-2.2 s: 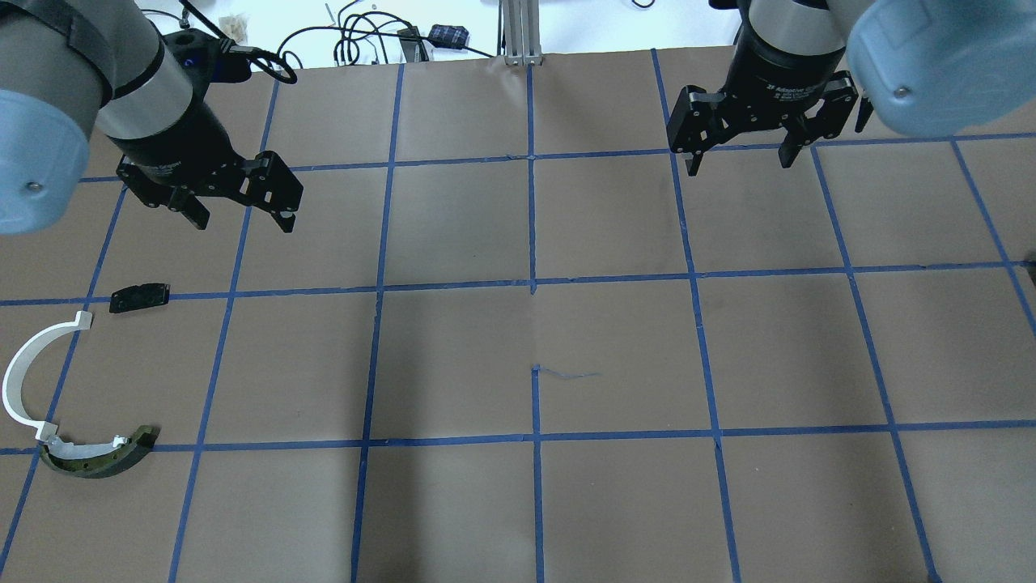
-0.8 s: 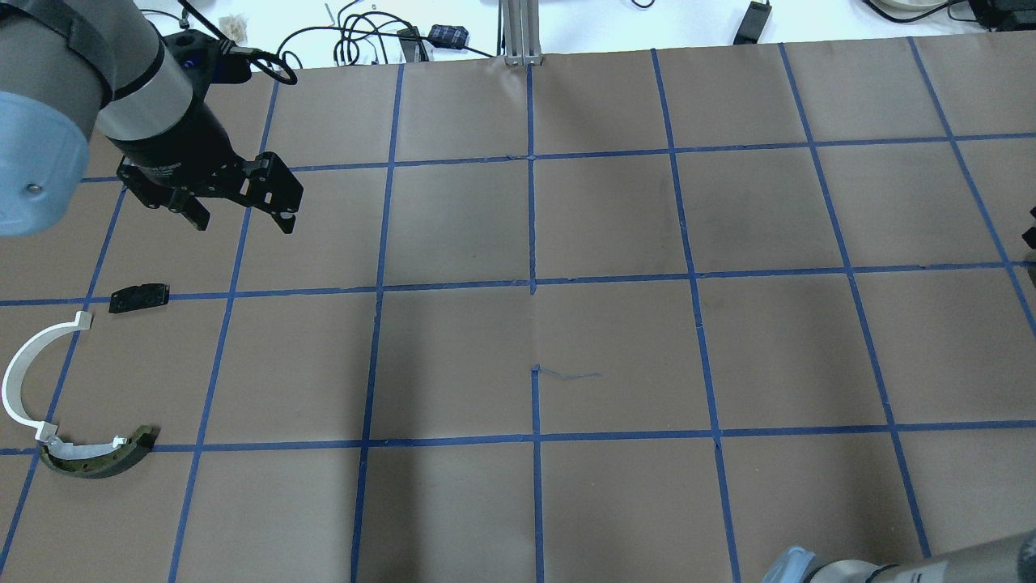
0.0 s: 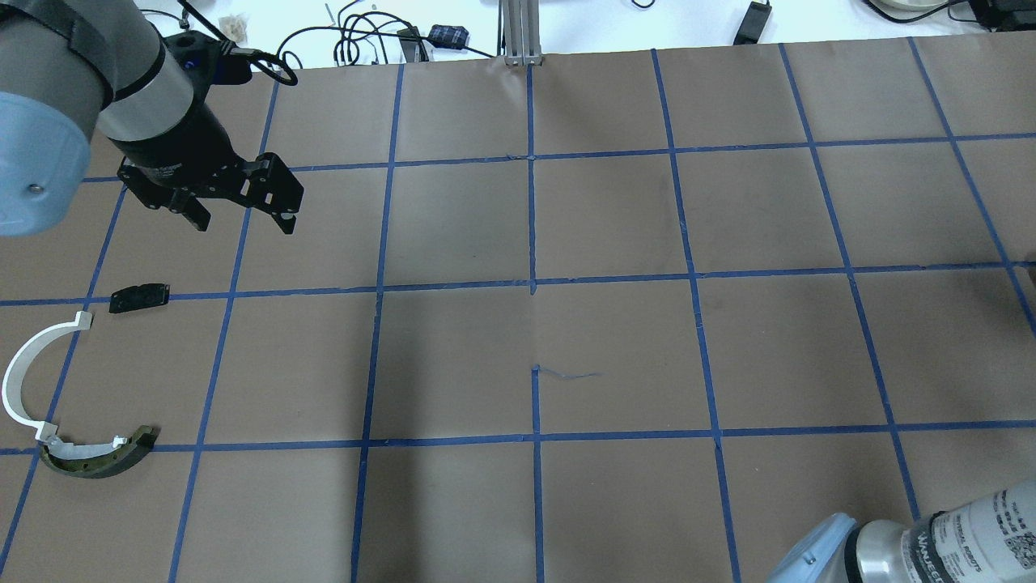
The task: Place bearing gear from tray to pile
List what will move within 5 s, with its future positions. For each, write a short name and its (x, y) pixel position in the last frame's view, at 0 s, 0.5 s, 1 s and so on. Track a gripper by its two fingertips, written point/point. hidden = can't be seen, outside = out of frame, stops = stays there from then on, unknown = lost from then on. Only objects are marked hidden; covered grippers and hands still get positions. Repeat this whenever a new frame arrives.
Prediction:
small black bearing gear: hidden hidden hidden hidden hidden hidden hidden (579, 250) (499, 304) (491, 321) (493, 323)
robot's left gripper: (211, 225)/(289, 227) (211, 225)/(289, 227) (211, 225)/(289, 227) (209, 225)/(287, 227) (209, 225)/(287, 227) (208, 225)/(286, 227) (208, 225)/(286, 227) (207, 226)/(285, 227) (208, 227)/(286, 228) (213, 229)/(290, 230) (246, 242)/(319, 242)
robot's right gripper: outside outside outside outside outside outside (820, 189)/(836, 184) (575, 250)/(591, 247) (504, 313)/(519, 309) (501, 286)/(546, 274) (669, 206)/(727, 178)

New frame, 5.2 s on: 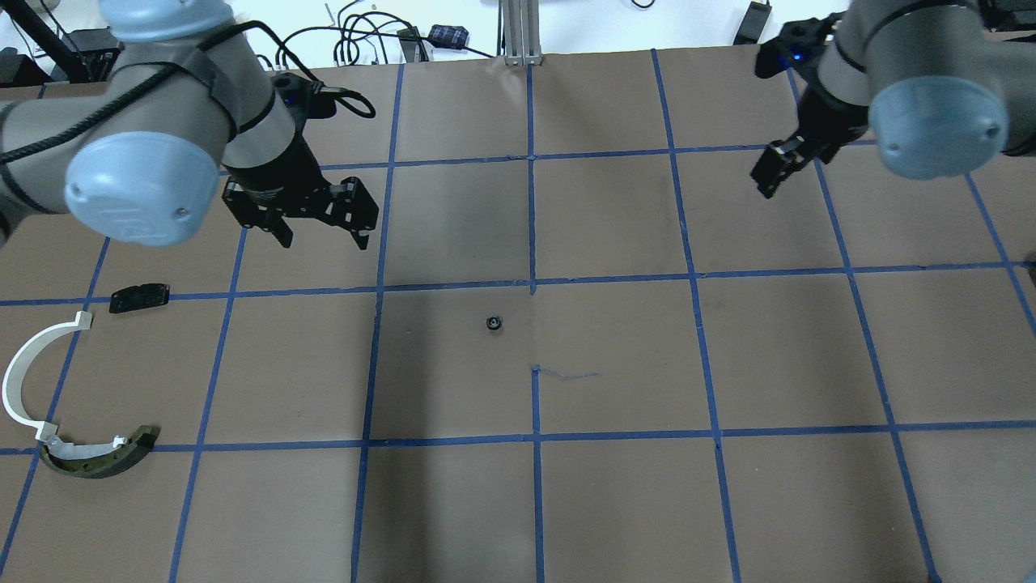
small black bearing gear: (494, 324) (494, 324) (494, 324) (494, 324) (494, 324) (494, 324) (494, 324) (488, 324) (473, 308) (352, 286) (201, 270)
robot's left gripper: (291, 242)/(361, 243) (389, 262)/(450, 269) (440, 289)/(497, 299) (458, 299)/(511, 311) (460, 306)/(511, 317) (464, 309)/(507, 319) (466, 313)/(503, 322) (477, 323)/(491, 326) (469, 310)/(483, 313) (373, 267)/(388, 267) (194, 273)/(210, 272)
robot's right gripper: (768, 191)/(824, 158) (1003, 219)/outside outside outside outside outside outside outside outside outside (927, 254)/(931, 236)

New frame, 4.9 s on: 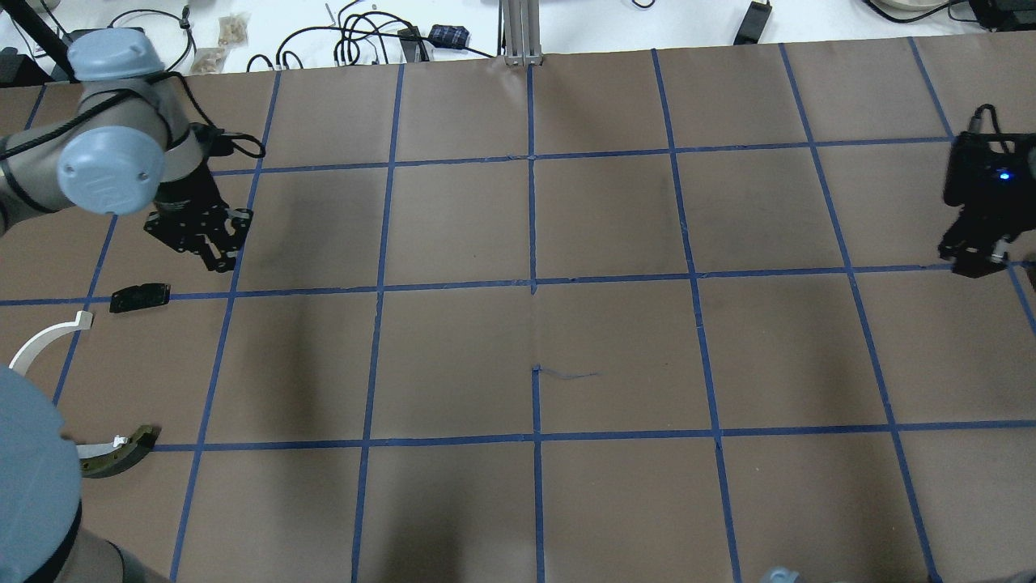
small black bearing gear: (220, 266) (110, 310) (111, 330) (111, 346) (116, 354) (120, 356) (120, 356) (120, 356) hidden hidden hidden
small black bearing gear: (968, 270) (719, 272) (559, 310) (494, 328) stops
robot's left gripper: (214, 268)/(230, 268) (103, 316)/(119, 314) (108, 339)/(124, 336) (103, 350)/(118, 347) (99, 356)/(127, 351) (106, 304)/(166, 296) (252, 215)/(311, 216) (392, 240)/(450, 246) (436, 291)/(491, 299) (457, 309)/(512, 319) (465, 318)/(515, 328)
robot's right gripper: (958, 256)/(961, 237) (731, 261)/(743, 247) (565, 310)/(581, 301) (503, 325)/(521, 320) (522, 261)/(579, 251) (661, 162)/(732, 156) (693, 133)/(778, 129) (698, 146)/(782, 132) (715, 138)/(802, 126) (739, 128)/(834, 113) (735, 138)/(828, 124)

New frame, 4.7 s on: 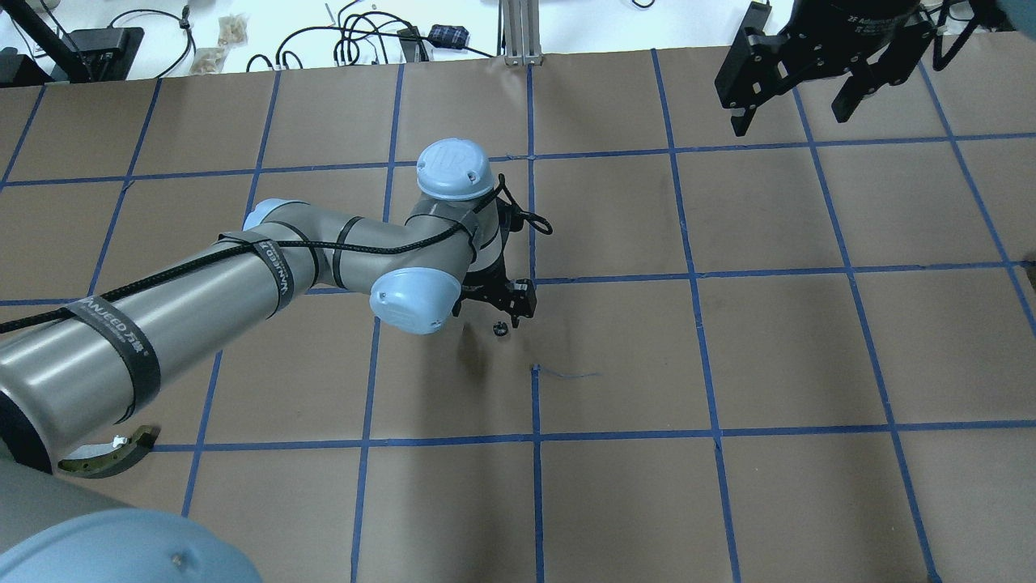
small black bearing gear: (500, 329) (500, 329) (490, 319) (474, 305) (414, 299) (298, 305) (182, 311) (116, 320) (120, 335) (123, 349) (132, 353)
robot's left gripper: (460, 313)/(514, 323) (468, 321)/(515, 330) (478, 325)/(509, 331) (485, 321)/(500, 324) (392, 260)/(407, 261) (219, 237)/(234, 239) (116, 283)/(131, 285) (113, 326)/(127, 326) (113, 339)/(127, 339) (118, 350)/(132, 350) (111, 350)/(139, 351)
robot's right gripper: (741, 130)/(835, 116) (731, 141)/(822, 127) (728, 160)/(815, 148) (725, 165)/(813, 153) (724, 170)/(811, 159) (723, 173)/(809, 161) (723, 169)/(810, 157) (723, 162)/(810, 150) (726, 142)/(815, 129) stops

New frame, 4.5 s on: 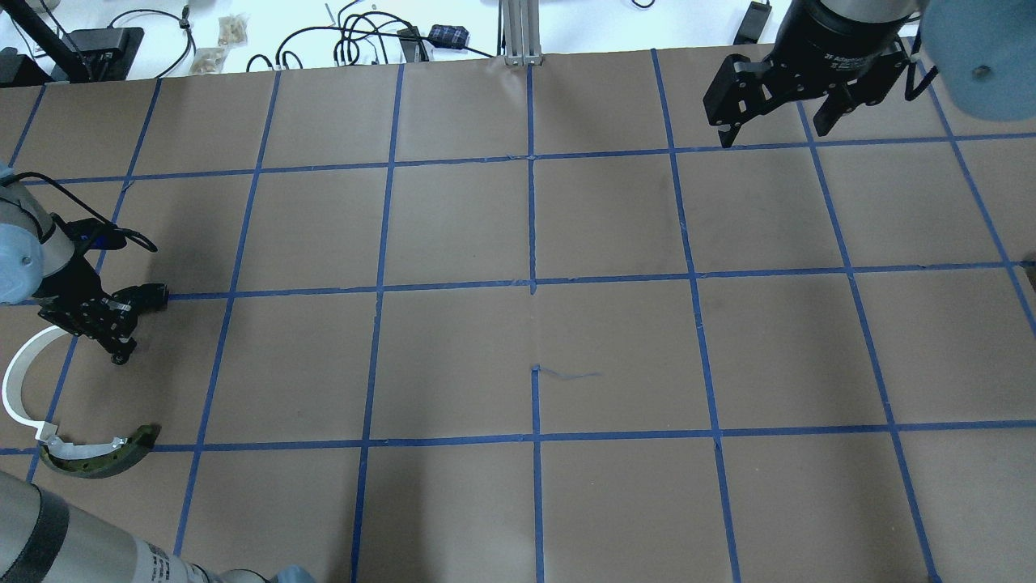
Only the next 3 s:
small black bearing gear: (123, 350) (132, 353) (142, 356) stops
robot's left gripper: (118, 350)/(132, 350) (110, 350)/(140, 351) (85, 332)/(136, 334) (81, 258)/(142, 257) (129, 179)/(202, 176) (202, 173)/(278, 173) (231, 204)/(306, 208)

